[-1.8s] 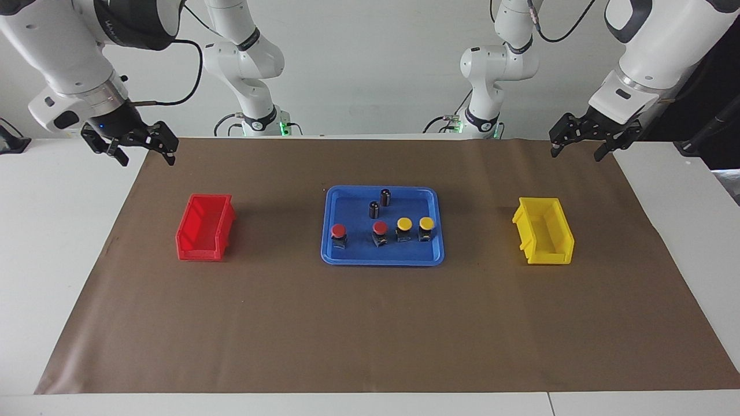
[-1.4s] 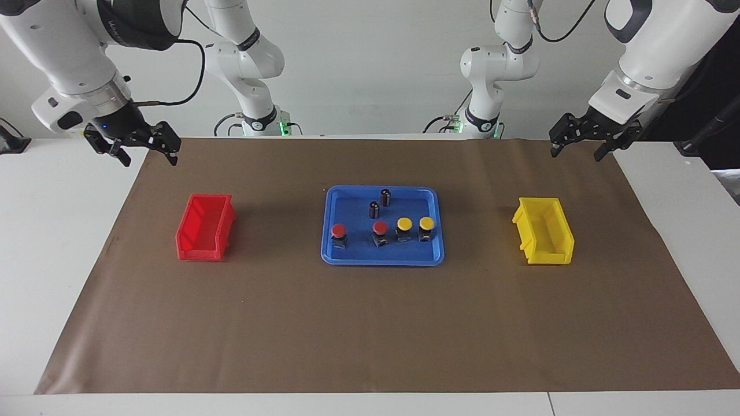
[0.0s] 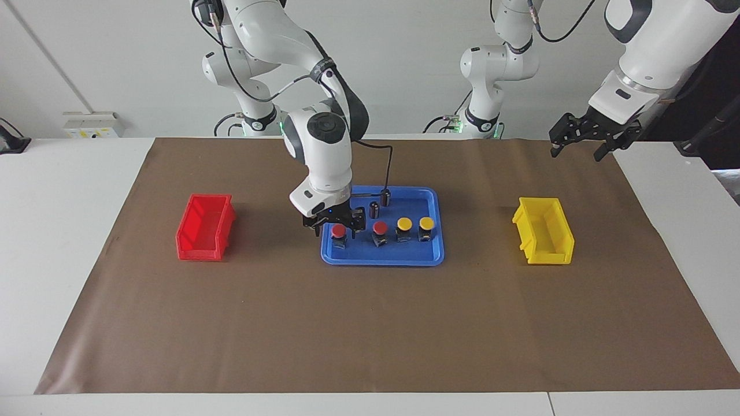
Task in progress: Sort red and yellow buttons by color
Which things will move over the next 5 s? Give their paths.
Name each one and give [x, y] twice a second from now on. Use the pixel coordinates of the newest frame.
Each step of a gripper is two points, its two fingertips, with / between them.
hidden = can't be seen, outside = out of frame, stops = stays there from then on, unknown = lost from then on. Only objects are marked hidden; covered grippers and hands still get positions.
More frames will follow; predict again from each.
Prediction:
red push button: [339, 236] [339, 236] [338, 235] [307, 230] [230, 219] [194, 213] [201, 213] [207, 213] stops
yellow push button: [425, 229] [425, 229] [425, 229] [425, 229] [425, 229] [425, 229] [426, 228] [427, 228] [465, 218] [534, 204] [557, 206]
robot's left gripper: [556, 154]/[597, 157] [556, 154]/[597, 157] [556, 154]/[597, 157] [550, 151]/[590, 154] [454, 177]/[490, 181] [414, 222]/[438, 222] [419, 226]/[437, 225] [421, 226]/[434, 226] [441, 207]/[456, 205] [550, 195]/[566, 194] [558, 202]/[573, 202]
robot's right gripper: [319, 234]/[352, 237] [321, 233]/[349, 235] [329, 233]/[351, 233] [320, 227]/[335, 228] [198, 206]/[215, 206] [182, 214]/[197, 212] [193, 212]/[207, 210] [201, 212]/[215, 210] [183, 208]/[212, 204] [263, 204]/[291, 202] [360, 226]/[385, 226]

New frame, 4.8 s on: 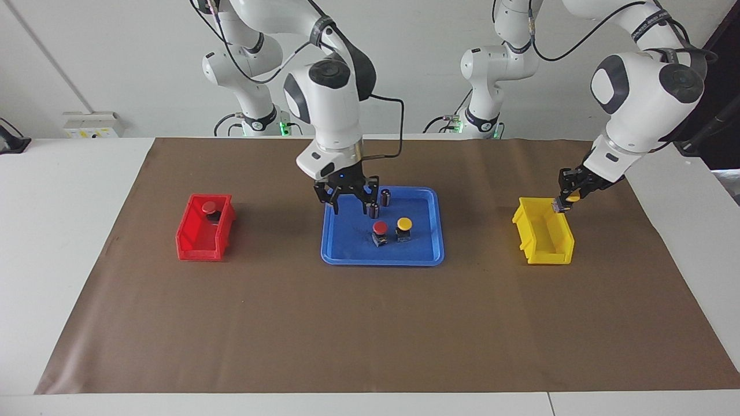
red push button: [379, 233] [379, 233] [379, 233] [379, 233] [372, 233] [248, 225] [187, 233] [200, 232] [205, 231] stops
yellow push button: [565, 202] [548, 211] [538, 215] stops
yellow push button: [404, 229] [404, 229] [404, 229] [404, 229] [404, 229] [404, 229] [404, 229] [404, 229] [404, 228] [415, 224] [505, 225]
robot's left gripper: [566, 196]/[582, 196] [547, 209]/[561, 209] [534, 213]/[548, 213] [533, 213]/[551, 213] [549, 205]/[575, 204] [549, 160]/[590, 158] [415, 216]/[448, 214] [389, 222]/[421, 221] [391, 227]/[414, 225] [402, 229]/[415, 227] [499, 218]/[516, 217]
robot's right gripper: [339, 213]/[365, 213] [366, 228]/[390, 228] [369, 229]/[393, 228] [368, 232]/[391, 230] [371, 232]/[385, 232] [247, 221]/[264, 221] [175, 232]/[192, 231] [190, 231]/[205, 230] [194, 231]/[209, 229] [197, 233]/[212, 231] [177, 230]/[210, 224]

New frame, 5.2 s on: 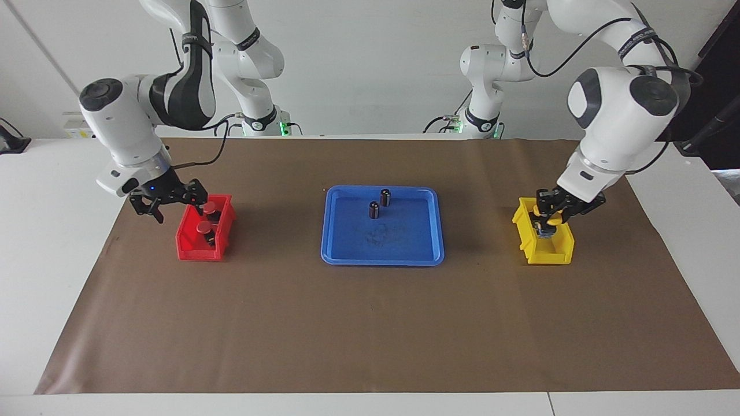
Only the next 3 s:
yellow push button: [549, 226] [563, 233] [557, 235] [551, 237] stops
robot's left gripper: [547, 220]/[564, 221] [560, 228]/[576, 230] [550, 228]/[565, 229] [550, 233]/[564, 234] [544, 235]/[559, 236] [546, 234]/[569, 236] [574, 187]/[616, 192]
robot's right gripper: [161, 219]/[199, 212] [131, 164]/[174, 158] [124, 159]/[167, 156] stops

